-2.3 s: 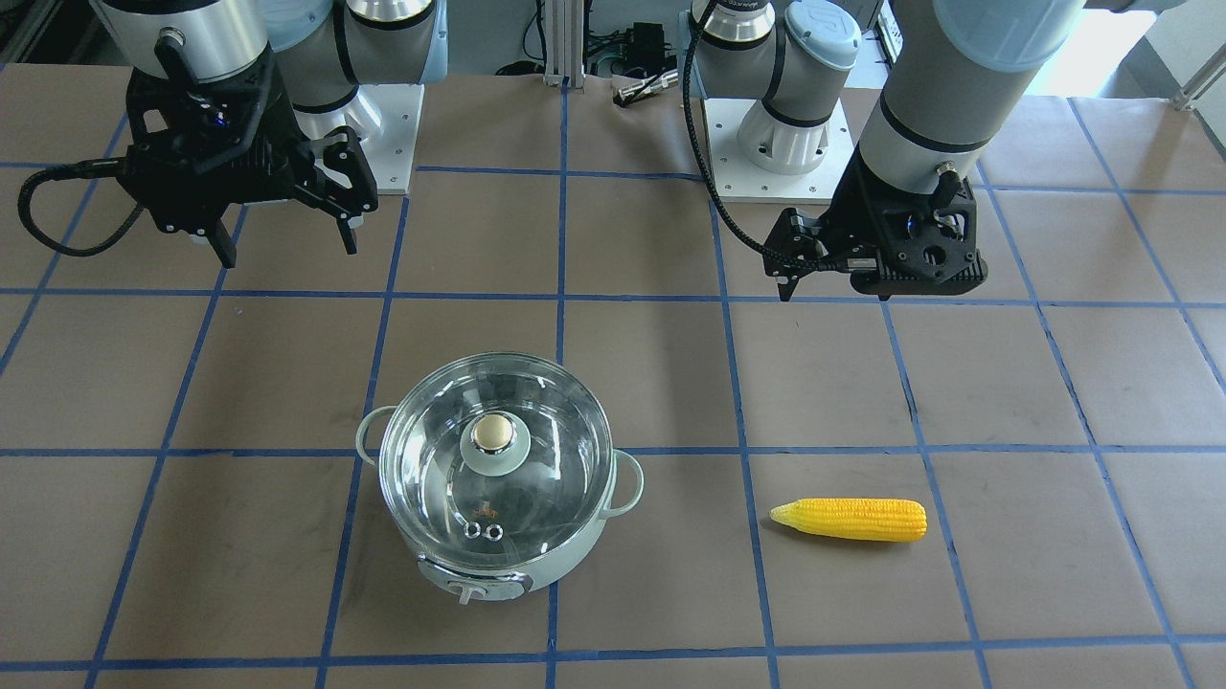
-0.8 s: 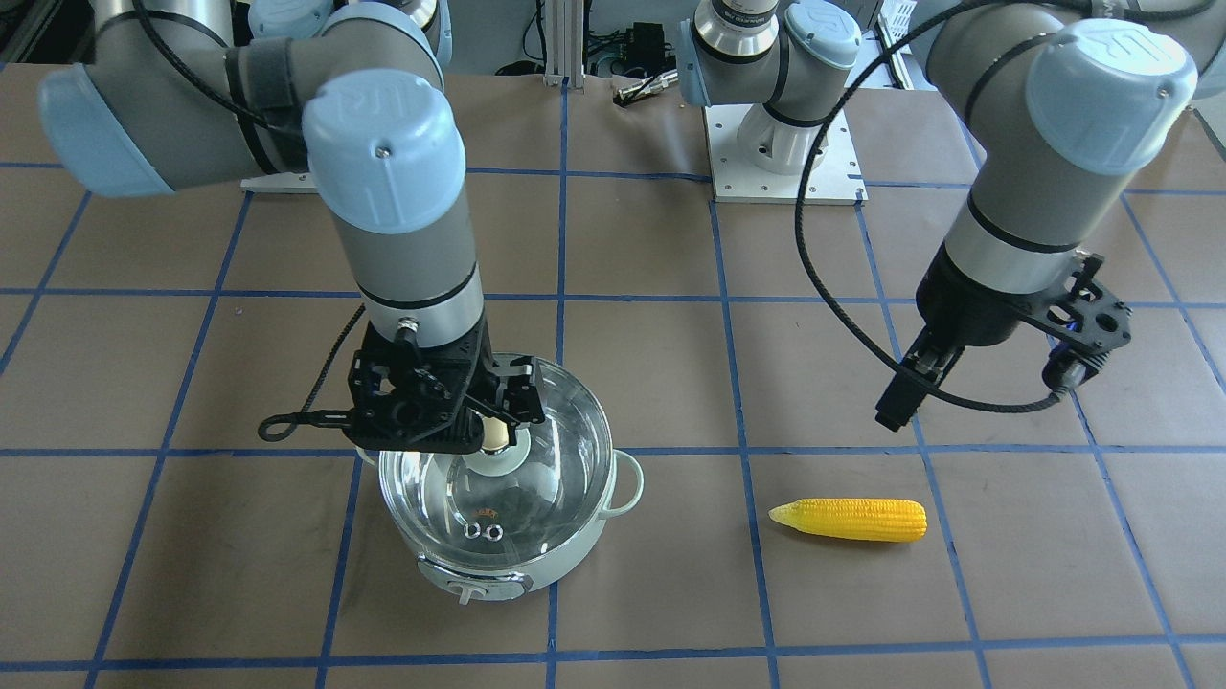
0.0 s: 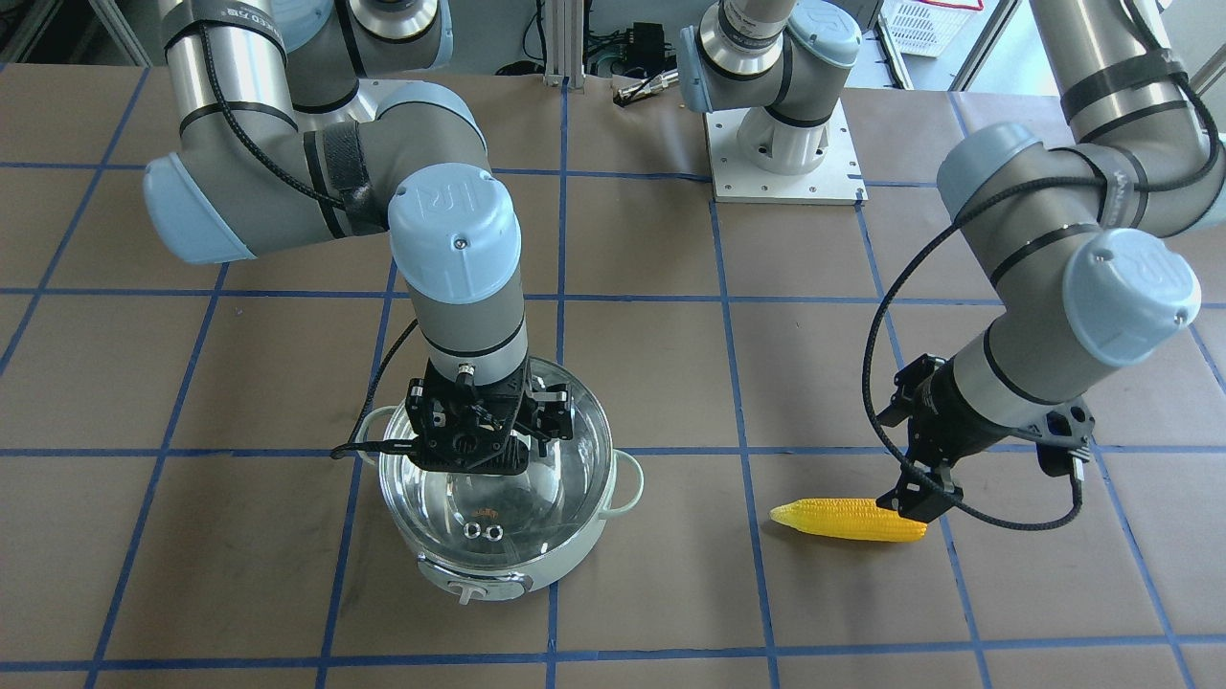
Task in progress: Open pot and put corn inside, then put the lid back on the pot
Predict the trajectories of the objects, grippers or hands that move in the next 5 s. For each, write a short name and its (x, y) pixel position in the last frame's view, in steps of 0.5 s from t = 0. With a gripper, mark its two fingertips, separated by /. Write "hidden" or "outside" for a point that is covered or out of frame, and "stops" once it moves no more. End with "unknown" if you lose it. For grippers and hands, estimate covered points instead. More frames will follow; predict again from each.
glass pot lid with knob: (496, 455) (423, 426) (350, 396) (259, 361) (117, 305) (76, 286) stops
yellow corn cob: (850, 519) (850, 519) (850, 519) (850, 519) (850, 519) (825, 508) (785, 490) (745, 472) (642, 456) (515, 440) (499, 456)
robot's left gripper: (883, 427)/(886, 503) (907, 473)/(921, 549) (895, 477)/(916, 552) (877, 483)/(895, 556) (868, 486)/(884, 557) (863, 499)/(873, 546) (879, 500)/(891, 536) (809, 471)/(820, 507) (643, 450)/(646, 480) (543, 443)/(540, 470) (522, 459)/(517, 486)
robot's right gripper: (542, 447)/(459, 443) (526, 450)/(477, 449) (513, 428)/(464, 428) (289, 349)/(230, 352) (99, 275)/(33, 280) (87, 271)/(21, 278) (92, 269)/(27, 276) stops

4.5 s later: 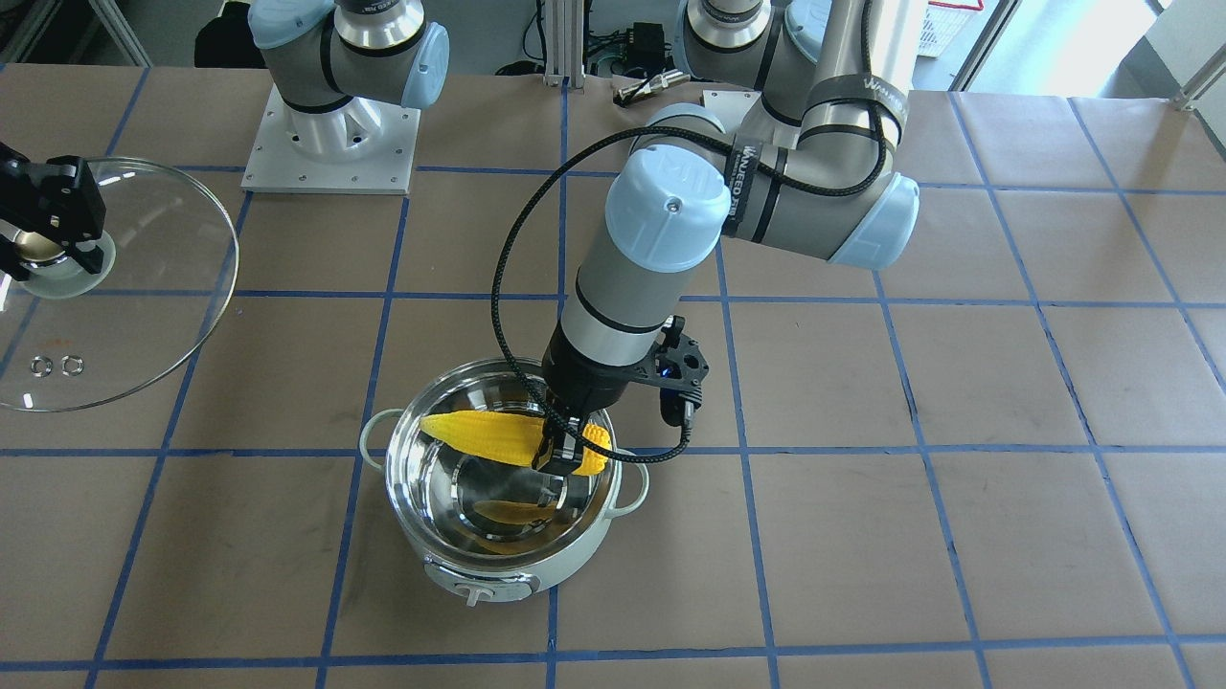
glass pot lid with knob: (80, 283) (82, 283) (94, 288) (108, 295) (142, 309) (324, 382) (457, 433) (505, 448) stops
yellow corn cob: (515, 440) (500, 456) (498, 471) (500, 486) (502, 500) stops
robot's left gripper: (544, 442)/(541, 470) (522, 459)/(517, 486) (528, 441)/(519, 502) (543, 433)/(518, 500) (644, 456)/(587, 504) (847, 441)/(778, 473) (926, 350)/(847, 379) (921, 314)/(837, 336) (917, 318)/(822, 327) (869, 313)/(773, 312) (868, 277)/(771, 272)
robot's right gripper: (94, 267)/(30, 273) (95, 266)/(31, 273) (100, 266)/(37, 273) (106, 268)/(44, 273) (141, 286)/(80, 287) (319, 364)/(263, 364) (493, 424)/(443, 422) (524, 441)/(479, 436) stops

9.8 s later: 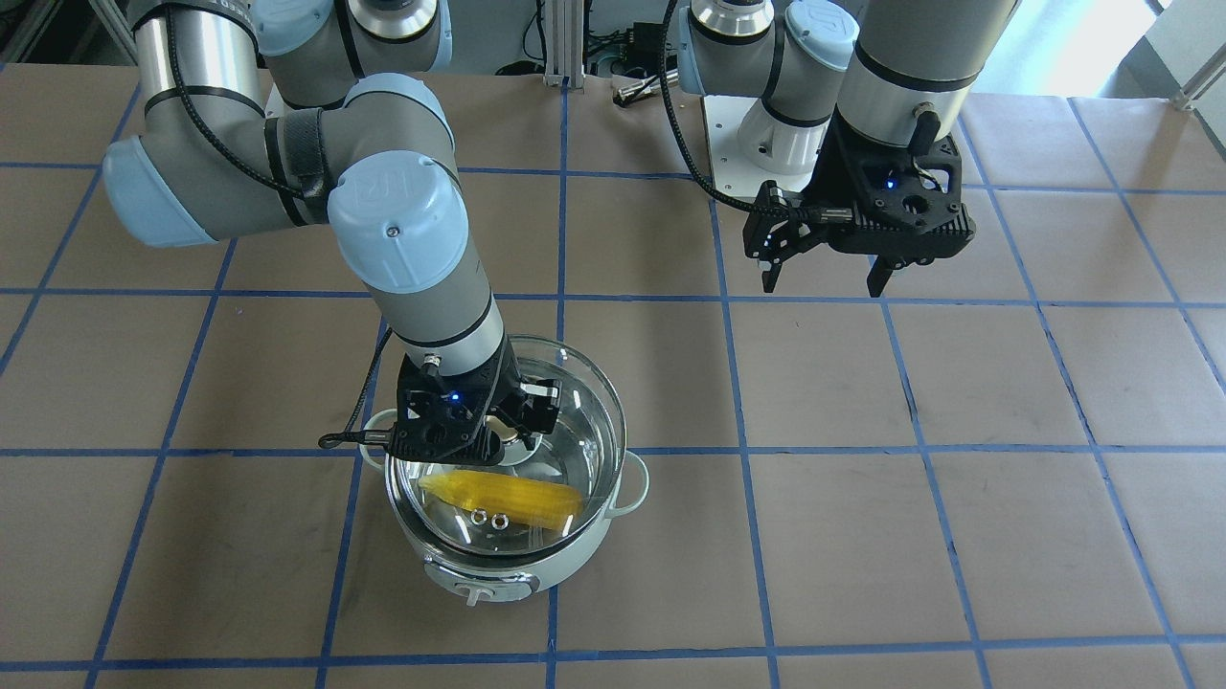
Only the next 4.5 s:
robot's right gripper: (530, 441)/(485, 438) (529, 443)/(484, 442) (527, 445)/(482, 445) (527, 446)/(481, 445) (525, 447)/(480, 446) (523, 448)/(478, 447) (523, 449)/(471, 446) (490, 427)/(422, 425) (351, 292)/(262, 294) (331, 259)/(232, 262)

